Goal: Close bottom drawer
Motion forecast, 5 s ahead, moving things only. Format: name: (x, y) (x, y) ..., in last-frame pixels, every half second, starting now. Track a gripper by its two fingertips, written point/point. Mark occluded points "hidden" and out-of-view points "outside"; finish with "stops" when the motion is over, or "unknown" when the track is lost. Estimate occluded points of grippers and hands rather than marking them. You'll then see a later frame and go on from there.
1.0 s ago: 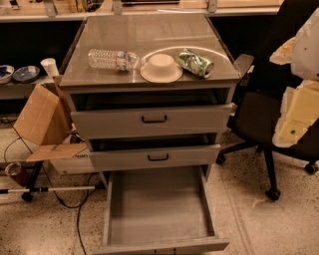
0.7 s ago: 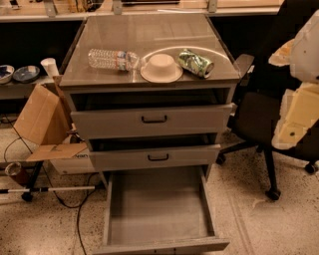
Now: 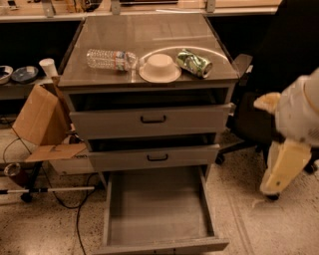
robot gripper with yellow fingers: (254, 104)/(265, 192) (232, 148)/(241, 215) (209, 191)/(217, 239) (194, 222)/(200, 253) (193, 227)/(198, 253) (194, 243)/(198, 253) (196, 253)/(197, 253) outside outside (183, 252)/(180, 253) (182, 249)/(179, 253)

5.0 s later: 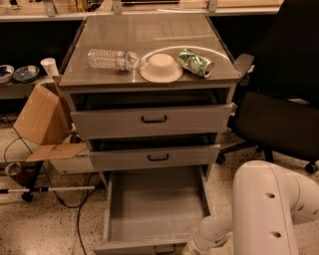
grey drawer with black handle: (159, 210) (160, 206) (159, 199) (158, 192) (158, 191) (158, 190) (158, 190) (157, 188) (157, 185) (157, 183) (157, 181)
robot gripper with yellow fingers: (182, 249)/(179, 253) (180, 241)/(176, 253) (179, 229)/(173, 253) (179, 218)/(170, 253) (176, 209)/(169, 239) (173, 198)/(169, 222) (173, 192)/(172, 214) (170, 190)/(169, 209) (167, 187)/(166, 203) (165, 184)/(164, 199) (162, 182)/(162, 195)

